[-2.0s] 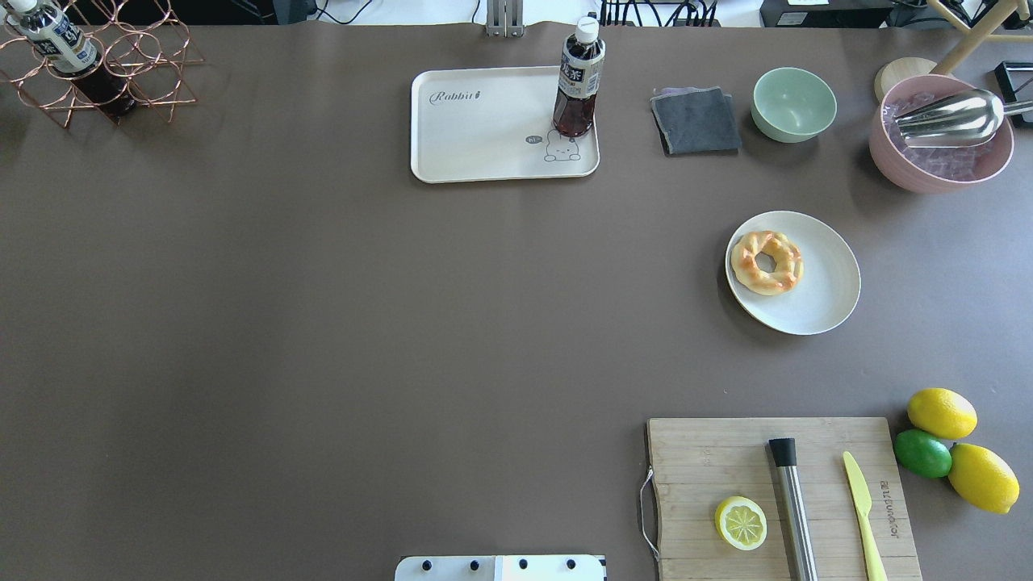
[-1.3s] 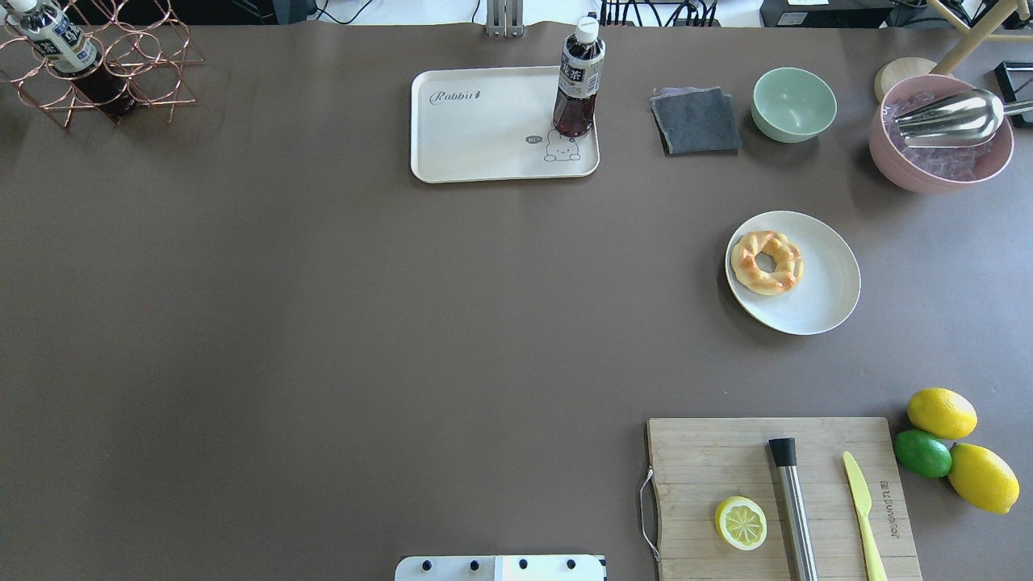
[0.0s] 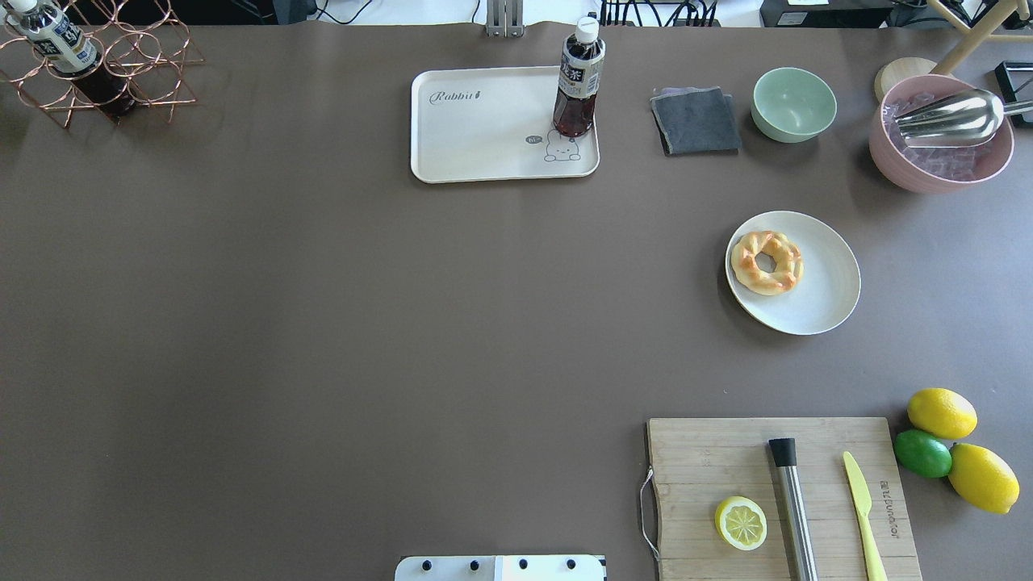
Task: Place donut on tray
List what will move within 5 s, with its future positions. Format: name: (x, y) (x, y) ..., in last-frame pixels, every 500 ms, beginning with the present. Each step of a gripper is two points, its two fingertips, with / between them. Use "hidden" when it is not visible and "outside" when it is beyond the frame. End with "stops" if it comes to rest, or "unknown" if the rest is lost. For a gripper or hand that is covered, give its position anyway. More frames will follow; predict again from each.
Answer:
robot's left gripper: outside outside outside outside outside/(20, 84) (76, 90)/(134, 96) (91, 91)/(148, 96) (90, 87)/(148, 93) stops
robot's right gripper: outside outside outside outside (981, 175)/outside (904, 197)/(958, 200) (845, 230)/(896, 236) (825, 253)/(873, 261) (822, 267)/(855, 272) (848, 281)/(848, 281) (842, 278)/(844, 278)

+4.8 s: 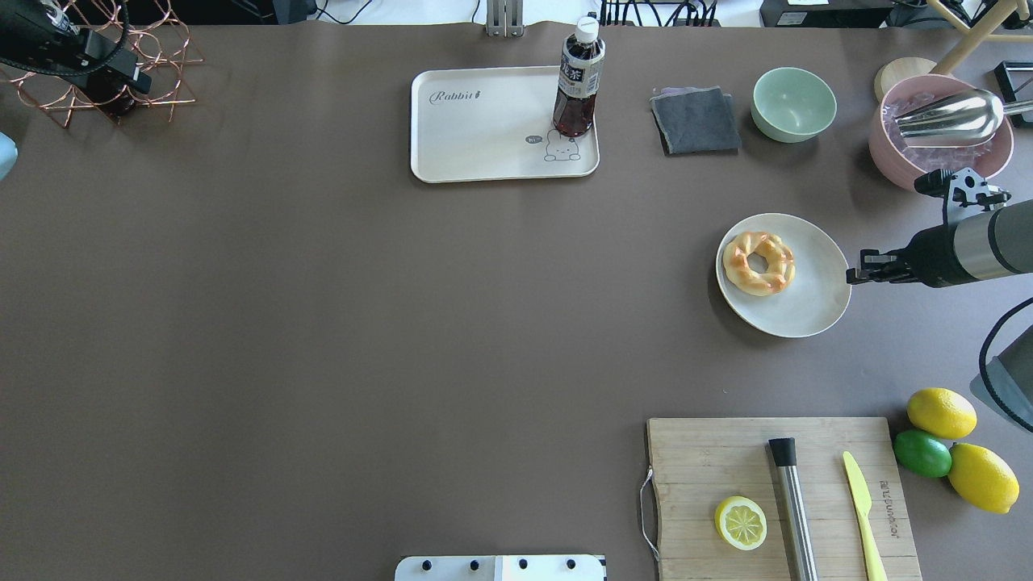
white round plate: (784, 274) (784, 274) (779, 275) (774, 276) (770, 276) (734, 234) (599, 185) (473, 149) (445, 150) (413, 158) (400, 152)
golden twisted donut: (759, 263) (759, 263) (754, 264) (748, 265) (744, 266) (707, 225) (579, 173) (460, 135) (432, 134) (404, 142) (389, 133)
robot's left gripper: (89, 82)/(147, 88) (87, 83)/(145, 89) (87, 83)/(145, 89) (88, 82)/(146, 88) (90, 80)/(148, 86) (105, 78)/(164, 78) (180, 99)/(239, 88) (284, 158)/(338, 136) (314, 181)/(367, 154) (331, 195)/(377, 173) (341, 192)/(368, 179)
robot's right gripper: (846, 280)/(846, 280) (835, 278)/(858, 281) (817, 279)/(857, 284) (823, 280)/(831, 281) (823, 271)/(826, 271) (791, 226)/(793, 227) (641, 177)/(644, 178) (523, 163)/(526, 165) (492, 175)/(495, 177) (472, 180)/(475, 182) (469, 178)/(473, 180)

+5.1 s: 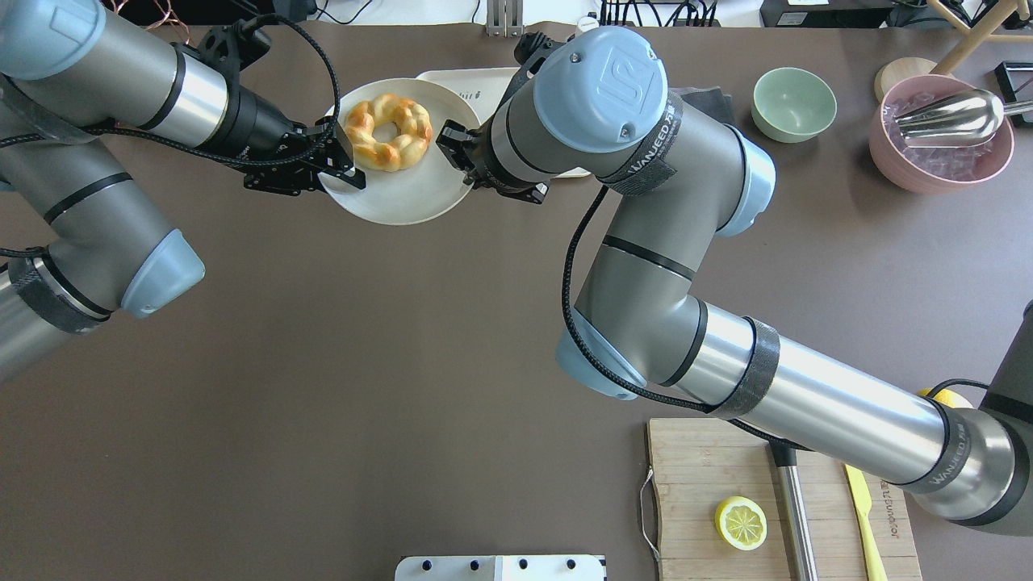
white round plate: (399, 152) (413, 158) (418, 162) (417, 163) (413, 161) (402, 154) (375, 129) (375, 98) (387, 77) (439, 85) (473, 97)
golden twisted donut: (387, 132) (401, 140) (405, 145) (405, 146) (402, 146) (393, 143) (365, 119) (363, 89) (374, 69) (429, 80) (464, 94)
robot's left gripper: (344, 191)/(366, 180) (346, 188)/(353, 185) (341, 191)/(350, 187) (342, 191)/(348, 188) (343, 189)/(345, 188) (334, 183)/(335, 182) (298, 160)/(299, 159) (303, 130)/(305, 130) (332, 97)/(333, 97) (394, 112)/(395, 111) (418, 126)/(419, 125)
robot's right gripper: (470, 178)/(474, 180) (486, 183)/(489, 185) (491, 186)/(494, 188) (489, 186)/(492, 188) (485, 184)/(494, 190) (461, 167)/(512, 196) (501, 160)/(564, 198) (581, 168)/(643, 199) (625, 173)/(689, 198) (631, 166)/(694, 192) (631, 164)/(695, 189)

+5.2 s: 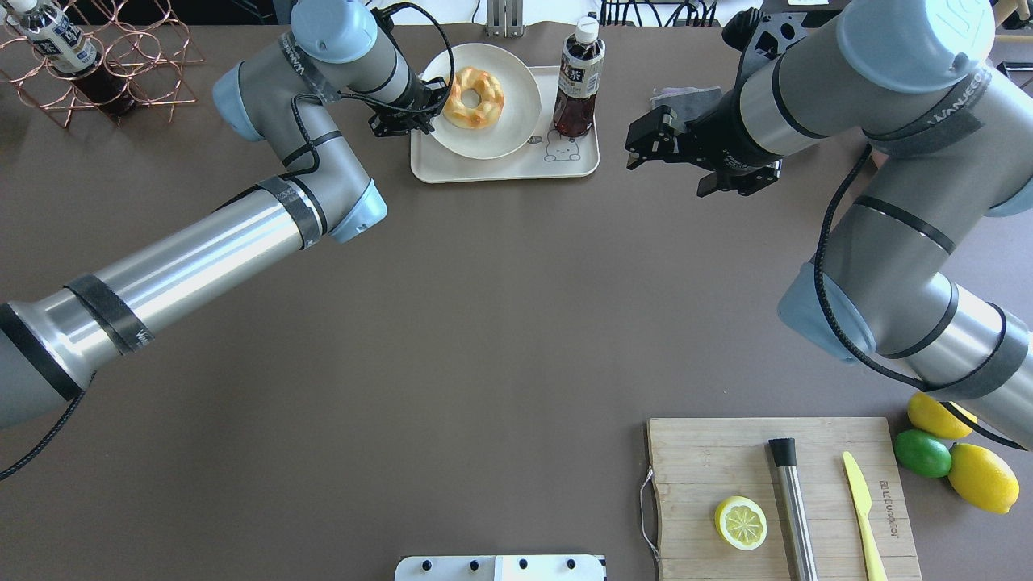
robot's left gripper: (427, 130)/(428, 130) (420, 134)/(444, 121) (337, 123)/(386, 97) (152, 70)/(211, 56) outside outside outside outside outside outside outside
robot's right gripper: (631, 164)/(695, 189) (632, 164)/(696, 189) (671, 154)/(734, 173) (812, 142)/(876, 150) (1029, 156)/outside outside outside outside outside outside outside

